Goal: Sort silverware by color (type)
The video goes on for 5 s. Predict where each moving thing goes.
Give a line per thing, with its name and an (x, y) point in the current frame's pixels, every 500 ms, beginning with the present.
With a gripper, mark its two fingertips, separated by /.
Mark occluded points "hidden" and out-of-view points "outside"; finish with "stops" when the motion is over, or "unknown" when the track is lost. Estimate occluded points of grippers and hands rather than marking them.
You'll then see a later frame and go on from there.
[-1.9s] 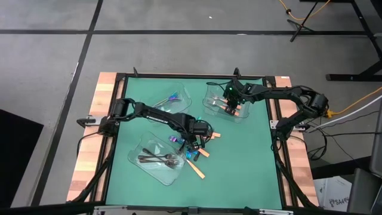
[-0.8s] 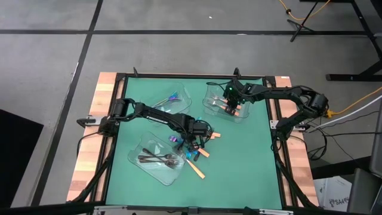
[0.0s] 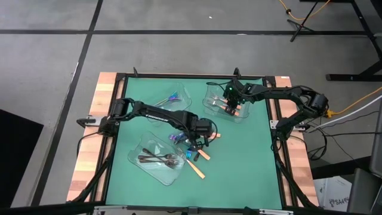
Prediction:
dark metal fork: (189, 134) (190, 135) (185, 138) (171, 149) (159, 160) (155, 162) stops
robot's left gripper: (196, 136)/(196, 136) (201, 134)/(201, 134) (194, 138)/(194, 138) (180, 150)/(180, 151) (175, 161)/(175, 161) (161, 153)/(161, 154) (161, 158)/(160, 158) (160, 158)/(160, 159) (159, 159)/(159, 159) (158, 158)/(158, 162) (161, 159)/(160, 163)
robot's right gripper: (227, 103)/(229, 100) (227, 103)/(229, 100) (227, 103)/(229, 100) (229, 102)/(230, 99) (220, 108)/(221, 104) (210, 129)/(209, 125) (207, 136)/(206, 132) (206, 136)/(205, 131) (201, 137)/(200, 132) (200, 138)/(200, 134) (199, 147)/(198, 142)

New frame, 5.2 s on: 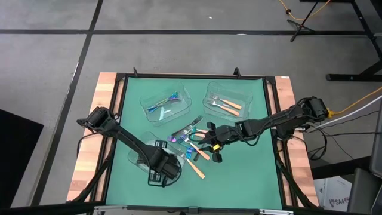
wooden-handled fork: (196, 148) (196, 148) (196, 148) (196, 148) (196, 148) (196, 147) (196, 146) (196, 145) (196, 145) (196, 143) (203, 130)
robot's left gripper: (161, 159)/(160, 163) (158, 159)/(158, 163) (162, 158)/(161, 162) (163, 158)/(162, 162) (163, 158)/(162, 162) (164, 159)/(163, 163) (164, 159)/(163, 163) (164, 159)/(163, 163) (164, 159)/(163, 163) (163, 158)/(162, 162) (169, 155)/(168, 159)
robot's right gripper: (199, 149)/(198, 144) (198, 149)/(197, 144) (197, 149)/(198, 144) (195, 151)/(196, 147) (195, 150)/(196, 146) (195, 149)/(196, 145) (195, 148)/(197, 145) (197, 147)/(199, 144) (197, 147)/(199, 144) (198, 146)/(199, 145) (204, 139)/(205, 138)

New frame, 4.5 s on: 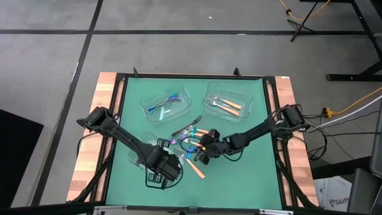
wooden-handled fork: (196, 144) (202, 131) (210, 118) (224, 105) (226, 99) (227, 103) stops
robot's left gripper: (164, 158)/(163, 163) (168, 155)/(167, 159) (185, 146)/(184, 151) (191, 133)/(190, 137) stops
robot's right gripper: (198, 146)/(199, 145) (204, 141)/(204, 139) (215, 118)/(216, 117) (227, 103)/(228, 102) (230, 100)/(230, 99) (229, 105)/(230, 104) (229, 106)/(230, 105) (229, 107)/(230, 105) (228, 108)/(231, 104) stops

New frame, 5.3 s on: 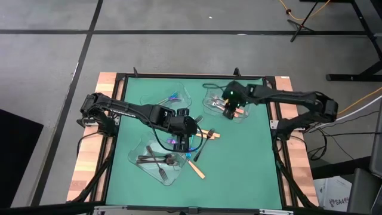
iridescent blue fork: (192, 143) (192, 143) (192, 143) (192, 143) (192, 143) (192, 143) (192, 143) (192, 143) (192, 143) (193, 143) (192, 135)
robot's left gripper: (192, 131)/(192, 135) (192, 131)/(192, 135) (194, 133)/(195, 137) (194, 134)/(195, 138) (195, 136)/(193, 139) (195, 141)/(192, 143) (194, 142)/(190, 143) (193, 143)/(190, 144) (193, 144)/(190, 144) (192, 144)/(192, 144) (193, 142)/(193, 142)
robot's right gripper: (223, 108)/(225, 104) (215, 125)/(215, 120) (214, 132)/(214, 126) (214, 131)/(214, 126) (214, 131)/(214, 126) (216, 132)/(216, 127) (221, 131)/(221, 126) stops

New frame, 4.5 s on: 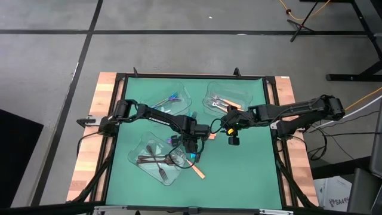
iridescent blue fork: (193, 143) (192, 135) (191, 127) (189, 116) (181, 95) (174, 92) (169, 98) (164, 104) (164, 106) stops
robot's left gripper: (192, 144)/(192, 144) (193, 142)/(193, 142) (195, 136)/(195, 136) (189, 118)/(189, 119) (184, 94)/(184, 95) (173, 93)/(173, 93) (170, 102)/(170, 102) (169, 106)/(169, 106) (169, 107)/(169, 107) stops

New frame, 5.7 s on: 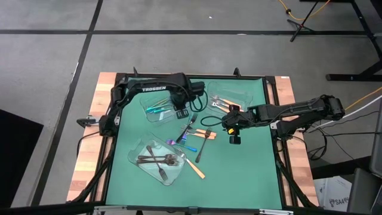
robot's left gripper: (177, 106)/(177, 109) (184, 118)/(185, 120) (205, 131)/(207, 134) (205, 136)/(207, 139) (203, 138)/(205, 141) (203, 140)/(205, 142) (204, 139)/(206, 141) (204, 141)/(206, 143) (203, 142)/(205, 145) (202, 142)/(203, 144) (201, 142)/(202, 144)

